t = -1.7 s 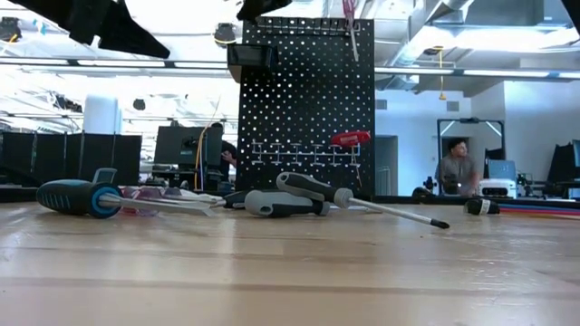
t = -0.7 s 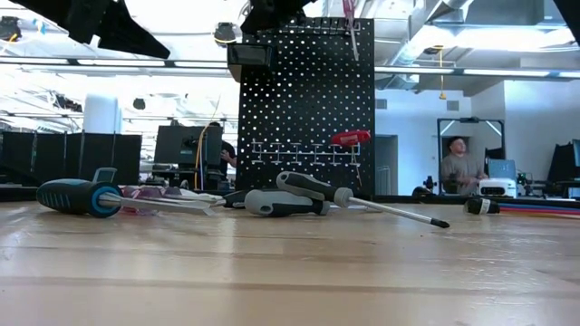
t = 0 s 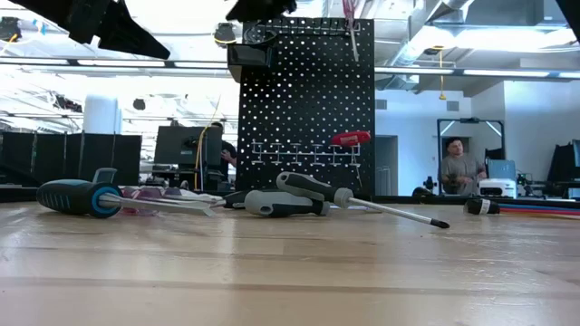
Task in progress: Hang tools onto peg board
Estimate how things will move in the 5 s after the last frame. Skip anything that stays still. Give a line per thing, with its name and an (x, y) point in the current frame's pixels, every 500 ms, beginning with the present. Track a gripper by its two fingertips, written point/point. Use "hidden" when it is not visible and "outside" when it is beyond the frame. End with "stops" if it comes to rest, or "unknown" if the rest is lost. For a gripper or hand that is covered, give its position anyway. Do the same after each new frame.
gray and black Phillips screwdriver: (349, 197) (349, 197) (349, 197) (349, 197) (340, 197) (327, 193) (336, 131) (353, 118) (362, 172) (366, 197) (370, 199)
gray and black nut driver: (306, 206) (306, 206) (306, 206) (306, 206) (300, 206) (291, 202) (308, 132) (324, 114) (326, 176) (324, 205) (319, 206)
robot's left gripper: (166, 52)/(166, 52) (165, 52)/(165, 52) (163, 50)/(163, 50) (165, 53)/(165, 53) (165, 86)/(165, 86) (165, 86)/(165, 86) (166, 86)/(166, 86) (167, 84)/(167, 84) stops
robot's right gripper: (225, 17)/(237, 19) outside (316, 60)/(311, 62) (324, 150)/(324, 151) (291, 184)/(298, 187) (270, 212)/(280, 211) (286, 143)/(291, 143) (305, 87)/(308, 91) (303, 204)/(309, 205) (293, 193)/(302, 196) (301, 195)/(306, 196)

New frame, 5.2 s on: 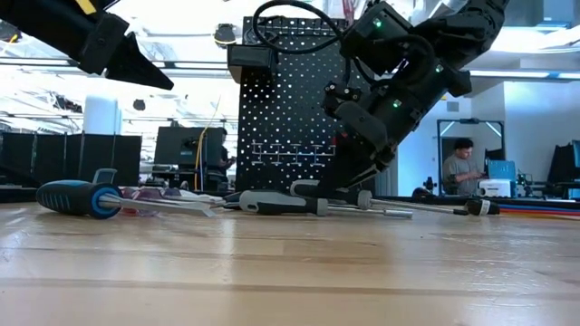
gray and black Phillips screwdriver: (369, 199) (347, 103) (369, 102) (349, 36) (339, 9) (335, 8) (331, 12) (329, 15) (327, 18) stops
robot's right gripper: (301, 194)/(306, 194) (298, 92)/(303, 96) (330, 85)/(337, 87) (332, 18)/(338, 24) outside outside outside/(328, 0) outside/(327, 5) outside outside outside

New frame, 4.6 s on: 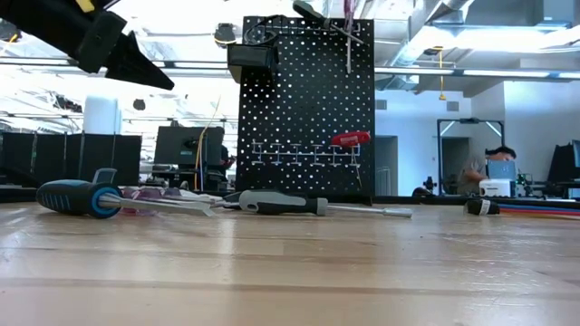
gray and black nut driver: (317, 206) (317, 206) (317, 206) (317, 206) (317, 206) (317, 206) (317, 206) (317, 206) (317, 206) (314, 205) (304, 205)
robot's right gripper: outside outside (294, 0)/outside outside outside outside outside (311, 68)/(304, 75) (302, 183)/(296, 184) (256, 205)/(256, 199) (266, 203)/(266, 203)

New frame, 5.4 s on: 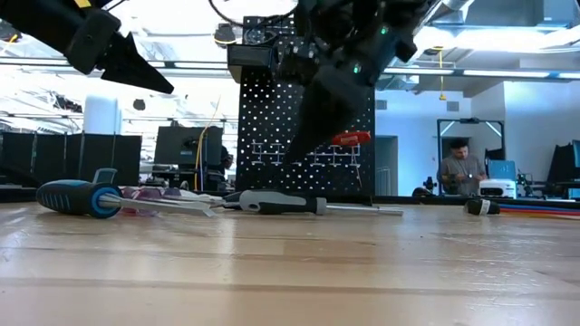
gray and black nut driver: (314, 205) (313, 205) (313, 205) (301, 119) (313, 29) (318, 6) (315, 8) (318, 11) (318, 14) stops
robot's right gripper: (273, 165)/(273, 165) (304, 217)/(301, 212) (299, 220)/(298, 218) (283, 145)/(284, 147) outside/(312, 4) outside outside/(312, 2) (308, 7)/(315, 11) (306, 11)/(314, 16) (304, 10)/(316, 17) (310, 10)/(317, 15)

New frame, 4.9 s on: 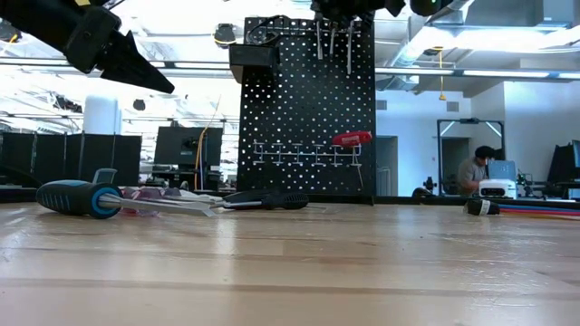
robot's right gripper: (309, 10)/(317, 15) (312, 12)/(319, 15) (308, 9)/(317, 11) outside/(323, 6) outside outside outside (196, 126)/(207, 131) (167, 175)/(184, 176) (188, 199)/(193, 198) (207, 193)/(208, 192)

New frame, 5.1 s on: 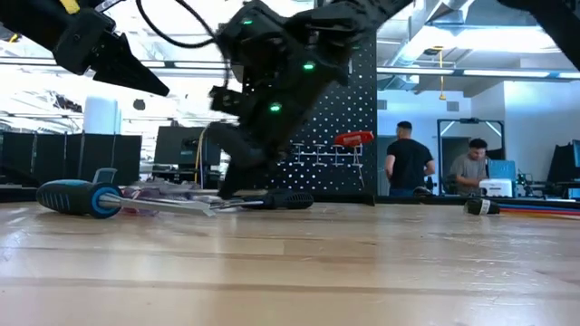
clear and blue screwdriver: (193, 191) (262, 99) hidden hidden (299, 9) hidden hidden hidden hidden (296, 4) (298, 7)
robot's left gripper: (166, 88)/(166, 88) (167, 86)/(167, 86) (168, 85)/(168, 85) (168, 84)/(168, 84) (168, 84)/(168, 84) (168, 83)/(168, 83) (168, 84)/(168, 84) (166, 80)/(166, 80) (175, 77)/(175, 77) (174, 79)/(174, 79) (172, 82)/(172, 82)
robot's right gripper: (215, 189)/(216, 189) (281, 120)/(281, 120) (300, 10)/(301, 10) (312, 7)/(312, 8) (293, 7)/(294, 8) (297, 17)/(298, 17) outside outside outside outside (293, 5)/(294, 5)

